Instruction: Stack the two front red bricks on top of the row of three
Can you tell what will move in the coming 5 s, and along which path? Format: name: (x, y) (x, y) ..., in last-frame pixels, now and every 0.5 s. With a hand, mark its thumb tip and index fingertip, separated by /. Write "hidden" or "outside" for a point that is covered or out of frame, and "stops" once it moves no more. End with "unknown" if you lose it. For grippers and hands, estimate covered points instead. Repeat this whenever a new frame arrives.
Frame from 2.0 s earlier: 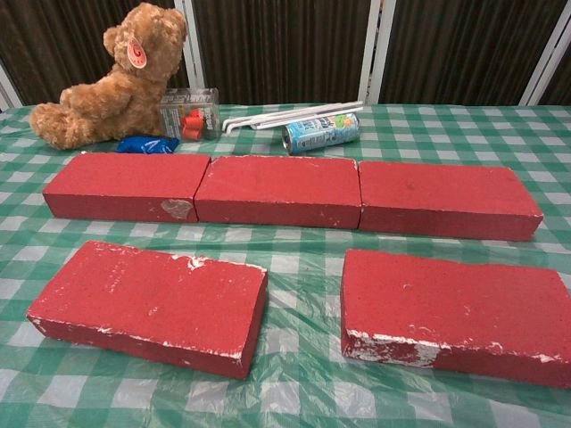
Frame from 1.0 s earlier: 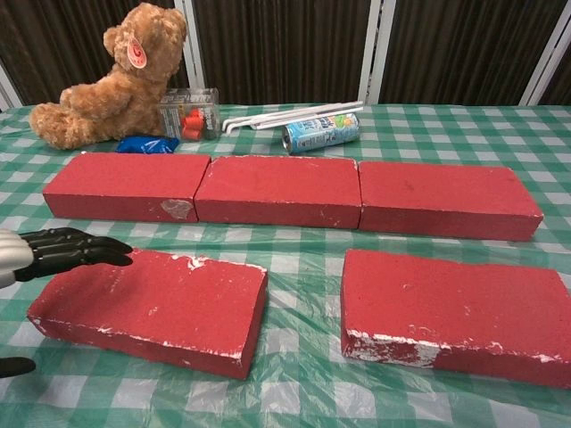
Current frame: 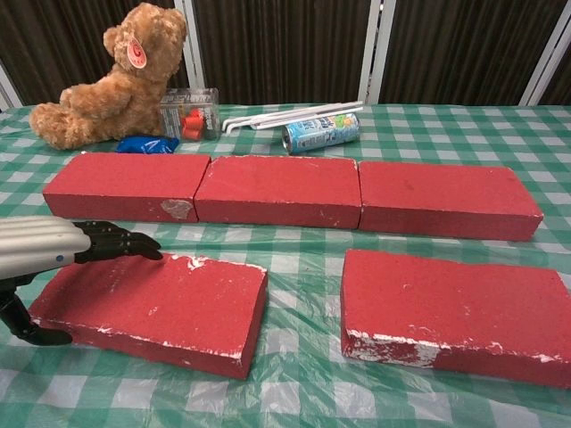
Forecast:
red brick with chipped edges: (152, 307) (153, 305) (157, 298) (156, 295) (130, 259) (145, 171) (191, 142) (210, 145) (216, 150) (218, 158) (215, 160)
left robot hand: (72, 339)/(162, 258) (78, 331)/(168, 254) (83, 329)/(173, 251) (82, 327)/(172, 248) (55, 293)/(142, 209) (85, 208)/(150, 130) (142, 175)/(191, 108) (164, 176)/(209, 113) (171, 182)/(216, 119) (172, 188)/(218, 126) (169, 188)/(217, 127)

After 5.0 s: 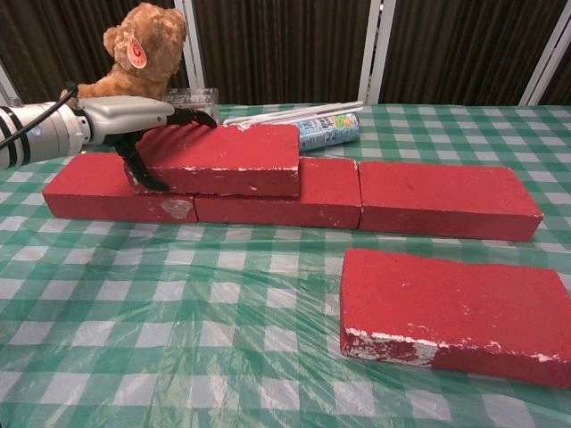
red brick with chipped edges: (215, 160) (208, 160) stops
red brick with large white patch: (464, 316) (464, 316) (464, 316) (464, 316) (464, 316) (464, 316) (464, 316) (464, 316) (465, 294) (459, 192) (432, 116)
left robot hand: (169, 188)/(217, 127) (163, 189)/(210, 129) (158, 189)/(208, 129) (157, 191)/(206, 130) (156, 187)/(204, 127) (150, 183)/(201, 118) outside outside outside outside outside
right robot hand: outside outside outside outside outside outside (564, 380)/(487, 235) (493, 373)/(439, 251) (474, 344)/(428, 236) (471, 238)/(433, 135) (439, 146)/(406, 75)

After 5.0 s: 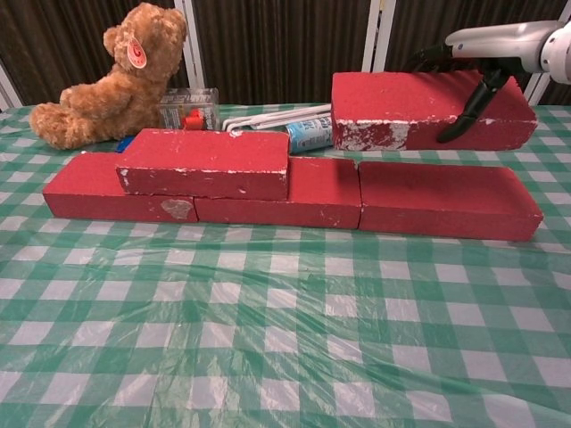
red brick with large white patch: (430, 111) (408, 139) (389, 158) (380, 162) (375, 166) (381, 168) stops
right robot hand: (437, 140)/(404, 71) (416, 164)/(384, 102) (398, 183)/(365, 121) (386, 187)/(357, 124) (380, 192)/(353, 128) (386, 194)/(360, 130) (386, 195)/(360, 129) (389, 185)/(362, 117) (506, 151)/(489, 84) (525, 203)/(509, 164) (472, 207)/(462, 163)

